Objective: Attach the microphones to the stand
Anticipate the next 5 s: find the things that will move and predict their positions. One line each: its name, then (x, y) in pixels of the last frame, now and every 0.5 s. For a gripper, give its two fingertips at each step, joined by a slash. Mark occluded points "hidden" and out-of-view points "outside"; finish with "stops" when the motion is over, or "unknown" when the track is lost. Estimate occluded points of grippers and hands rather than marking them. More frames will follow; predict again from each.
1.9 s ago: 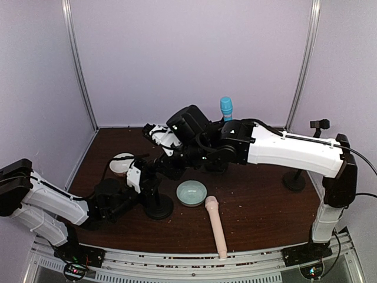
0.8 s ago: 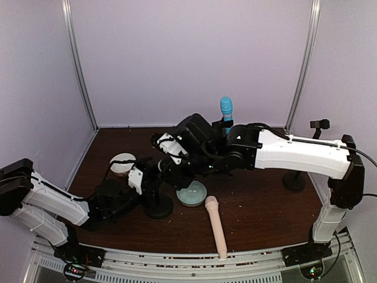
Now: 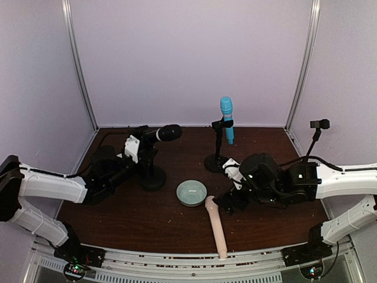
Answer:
black microphone: (161, 134) (182, 117) (186, 122) (179, 127) stops
short black microphone stand: (151, 167) (171, 150) (175, 156) stops
telescopic black microphone stand: (305, 159) (305, 159) (305, 159) (305, 159) (305, 159) (305, 159) (305, 159) (305, 159) (305, 159) (303, 158) (295, 157)
robot's left gripper: (152, 147)/(156, 150) (173, 131)/(177, 134) (177, 138)/(181, 140) (161, 145)/(172, 148) (167, 163)/(175, 166) (171, 161)/(177, 164) (175, 162)/(179, 165) (184, 168)/(188, 173) (182, 142)/(193, 149) (149, 124)/(169, 124) (161, 138)/(174, 143)
robot's right gripper: (214, 199)/(233, 180) (235, 191)/(256, 180) (281, 168)/(298, 168) (307, 156)/(322, 160) (312, 141)/(326, 145) (312, 134)/(322, 137) (314, 134)/(314, 134) (308, 134)/(320, 138) (300, 137)/(320, 144) (301, 136)/(318, 141) (307, 139)/(310, 140)

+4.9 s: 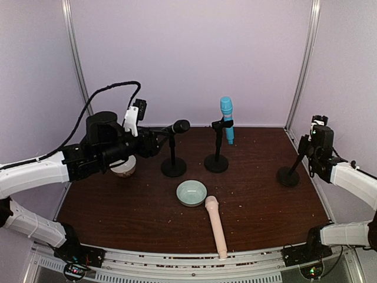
telescopic black microphone stand: (299, 156) (283, 162) (267, 166) (253, 168) (252, 166) (250, 166) (244, 171) (243, 170) (235, 167) (222, 160) (221, 157)
robot's left gripper: (156, 132)/(169, 136) (181, 153)/(192, 163) (210, 185)/(216, 196) (234, 179)/(241, 190) (242, 181)/(245, 186) (243, 185)/(245, 188) (238, 191)/(240, 193) (239, 189)/(241, 191) (234, 191)/(234, 194) (222, 182)/(222, 184) (221, 183)/(223, 186)
robot's right gripper: (307, 138)/(312, 140) (292, 139)/(295, 140) (270, 146)/(272, 146) (259, 143)/(261, 143) (258, 140)/(260, 140) (254, 139)/(261, 139) (249, 164)/(258, 163) (240, 170)/(245, 169) (235, 174)/(236, 172) (231, 173)/(238, 165) (224, 166)/(232, 163)

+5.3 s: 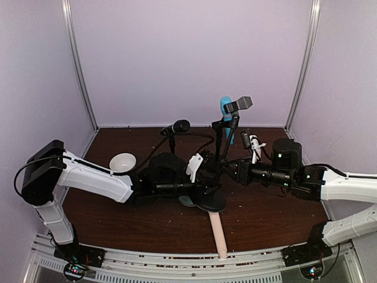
telescopic black microphone stand: (223, 161) (223, 163) (222, 168) (220, 174) (219, 173) (217, 172) (216, 172) (216, 178) (216, 183) (216, 184) (217, 174)
robot's left gripper: (218, 183)/(221, 186) (220, 185)/(222, 187) (220, 195)/(221, 198) (216, 199)/(217, 202) (217, 192)/(218, 195) (216, 192)/(217, 195) (217, 193)/(218, 196) (216, 197)/(217, 199) (218, 199)/(218, 201) (219, 190)/(220, 193) (220, 183)/(222, 186)
robot's right gripper: (221, 165)/(225, 164) (219, 164)/(221, 164) (215, 177)/(216, 174) (219, 181)/(225, 174) (234, 176)/(241, 168) (223, 136)/(233, 131) (221, 131)/(228, 129) (224, 138)/(227, 138) (221, 163)/(223, 162) (225, 170)/(231, 165) (215, 176)/(223, 168)

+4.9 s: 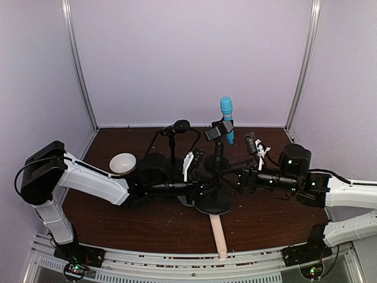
telescopic black microphone stand: (216, 175) (220, 170) (217, 172) (211, 172) (214, 172) (214, 170) (215, 168) (209, 161) (209, 166) (209, 165) (206, 171)
robot's left gripper: (219, 184)/(221, 186) (224, 179)/(225, 181) (219, 184)/(221, 186) (211, 183)/(213, 185) (215, 183)/(217, 185) (216, 181)/(217, 183) (219, 177)/(220, 178) (211, 172)/(212, 174) (211, 176)/(212, 178) (211, 176)/(212, 177) (208, 179)/(209, 180)
robot's right gripper: (219, 175)/(227, 167) (216, 176)/(222, 167) (240, 178)/(247, 166) (248, 168)/(263, 156) (236, 171)/(251, 159) (208, 163)/(223, 152) (205, 158)/(216, 151) (219, 159)/(228, 152) (206, 168)/(220, 160) (198, 165)/(209, 155) (221, 178)/(228, 164)

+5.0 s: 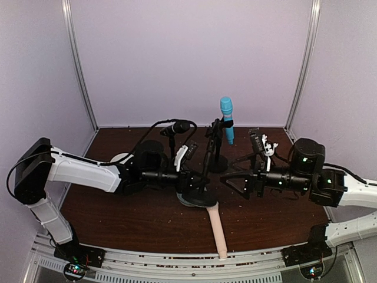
telescopic black microphone stand: (206, 172) (205, 177) (211, 179) (212, 177) (206, 173) (208, 176) (209, 178) (208, 179) (208, 180) (209, 183) (211, 185)
robot's left gripper: (207, 179)/(209, 181) (208, 186)/(209, 188) (211, 187)/(212, 188) (216, 189)/(217, 191) (207, 182)/(208, 183) (209, 185)/(209, 187) (210, 188)/(210, 190) (206, 176)/(208, 178) (204, 183)/(205, 186) (212, 194)/(212, 198) (212, 195)/(212, 198)
robot's right gripper: (221, 178)/(229, 163) (206, 178)/(219, 165) (197, 178)/(207, 166) (210, 183)/(218, 170) (220, 187)/(226, 172) (214, 177)/(217, 167) (208, 170)/(209, 165) (205, 158)/(209, 157) (212, 173)/(218, 163) (214, 184)/(215, 172) (211, 177)/(211, 171)

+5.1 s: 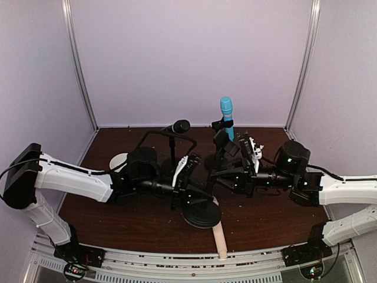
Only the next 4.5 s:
telescopic black microphone stand: (211, 186) (213, 180) (216, 178) (227, 183) (239, 188) (237, 192) stops
robot's left gripper: (212, 195)/(212, 198) (213, 184)/(214, 188) (211, 177)/(216, 188) (204, 170)/(213, 188) (203, 175)/(211, 193) (199, 182)/(206, 200) (199, 182)/(206, 200) (188, 175)/(201, 193) (180, 172)/(196, 188) (181, 172)/(197, 188)
robot's right gripper: (211, 176)/(211, 172) (212, 168)/(215, 164) (216, 168)/(218, 163) (231, 173)/(235, 169) (243, 183)/(247, 179) (233, 186)/(237, 182) (233, 184)/(242, 174) (245, 198)/(255, 190) (217, 232)/(230, 218) (213, 239)/(226, 225)

